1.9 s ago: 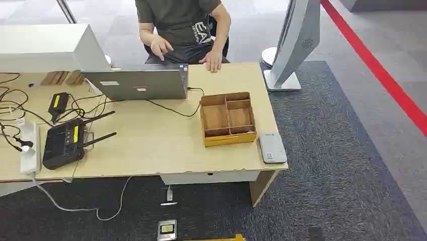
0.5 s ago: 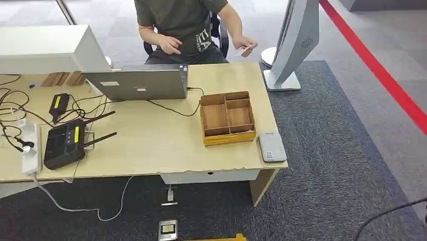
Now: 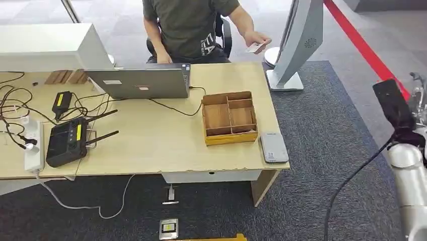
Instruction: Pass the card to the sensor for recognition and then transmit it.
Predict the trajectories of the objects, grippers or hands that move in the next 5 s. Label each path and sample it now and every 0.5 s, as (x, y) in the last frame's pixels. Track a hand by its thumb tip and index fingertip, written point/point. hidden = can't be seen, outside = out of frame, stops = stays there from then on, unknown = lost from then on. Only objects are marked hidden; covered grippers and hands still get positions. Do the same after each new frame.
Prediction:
white ID card: (256, 47) (260, 48) (266, 61) (283, 76) (294, 87) (296, 96) (298, 105) (300, 121) (290, 131) (284, 137) (286, 135)
five-fingered robot hand: (399, 95)/(412, 74) (302, 104)/(310, 63) (290, 96)/(299, 62) (292, 88)/(299, 60) (296, 91)/(301, 68) (297, 100)/(300, 82) (297, 110)/(300, 95) (297, 125)/(300, 113) (287, 135)/(289, 123) (280, 141)/(282, 131) (282, 139)/(284, 129)
human hand on the left: (171, 61)/(165, 67) (151, 65)/(147, 69) (151, 65)/(147, 69) (151, 65)/(147, 69) (152, 64)/(148, 69) (153, 63)/(150, 69) (155, 63)/(152, 69) (165, 50)/(160, 58) (169, 55)/(162, 64) stops
human hand on the right: (254, 45)/(265, 45) (254, 48)/(266, 45) (259, 58)/(270, 57) (270, 72)/(282, 71) (268, 76)/(279, 76) (255, 73)/(263, 75) (241, 70)/(247, 74) (226, 72)/(230, 78) (222, 73)/(226, 79) stops

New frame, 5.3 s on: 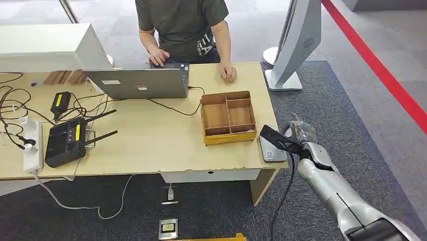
white ID card: (288, 133) (298, 77) (280, 67) (265, 60) (265, 65) (256, 68) (222, 62) (211, 77) stops
five-fingered robot hand: (284, 137)/(287, 127) (294, 80)/(295, 70) (276, 71)/(275, 61) (262, 66)/(259, 55) (262, 71)/(260, 62) (263, 75)/(262, 64) (267, 73)/(270, 51) (285, 83)/(292, 57) (301, 115)/(309, 84) (324, 135)/(334, 94) (294, 154)/(314, 112)
human hand on the left: (169, 56)/(163, 66) (171, 48)/(167, 58) (173, 55)/(168, 63) (174, 61)/(169, 67) (174, 61)/(169, 67) (174, 58)/(169, 65) (172, 50)/(169, 59) (170, 54)/(162, 65) (167, 56)/(159, 67) (168, 52)/(161, 62) (176, 51)/(173, 61)
human hand on the right: (222, 73)/(225, 80) (221, 73)/(225, 80) (224, 62)/(230, 67) (229, 54)/(238, 58) (244, 62)/(251, 63) (249, 66)/(255, 65) (220, 59)/(224, 64) (210, 72)/(214, 75) (209, 72)/(211, 78) stops

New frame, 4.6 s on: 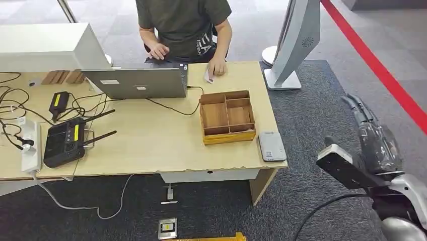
five-fingered robot hand: (327, 138)/(342, 97) (286, 158)/(307, 116) (253, 168)/(273, 127) (240, 163)/(246, 124) (236, 156)/(235, 121) (235, 155)/(232, 120) (234, 153)/(230, 119) (234, 152)/(229, 118) (236, 149)/(228, 117) (242, 142)/(234, 111) (252, 141)/(244, 111)
human hand on the left: (169, 49)/(163, 59) (178, 52)/(176, 61) (185, 54)/(184, 62) (185, 55)/(184, 62) (184, 58)/(181, 64) (185, 59)/(181, 64) (185, 60)/(181, 65) (183, 54)/(180, 60) (178, 50)/(175, 58) (170, 55)/(161, 66) (171, 56)/(162, 67)

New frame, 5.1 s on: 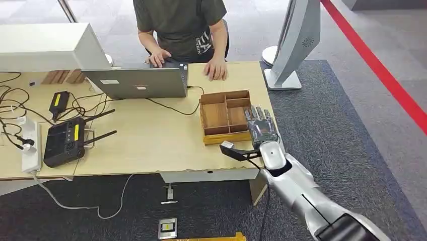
tan card: (245, 131) (245, 131) (245, 131) (245, 131) (245, 131) hidden hidden hidden hidden hidden (233, 106)
five-fingered robot hand: (254, 141)/(246, 111) (251, 140)/(242, 109) (249, 140)/(241, 109) (252, 140)/(243, 111) (252, 140)/(243, 113) (250, 142)/(241, 113) (248, 143)/(238, 116) (244, 139)/(237, 124) (244, 138)/(239, 123) (243, 133)/(238, 117) (236, 114)/(233, 99)

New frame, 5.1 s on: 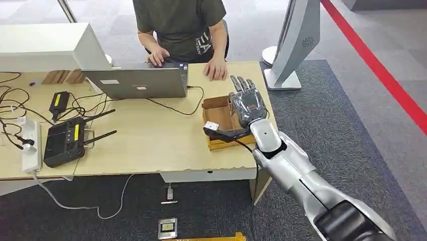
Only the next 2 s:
tan card: (233, 106) (233, 85) (238, 75) (230, 71) (213, 63)
five-fingered robot hand: (235, 110)/(232, 95) (233, 90)/(233, 77) (239, 83)/(241, 69) (245, 86)/(248, 66) (254, 89)/(261, 59)
human hand on the left: (169, 55)/(161, 65) (175, 49)/(172, 58) (180, 45)/(179, 54) (176, 49)/(172, 58) (169, 55)/(161, 64)
human hand on the right: (206, 73)/(211, 80) (210, 65)/(217, 76) (222, 66)/(232, 75) (224, 70)/(230, 74) (210, 61)/(213, 69)

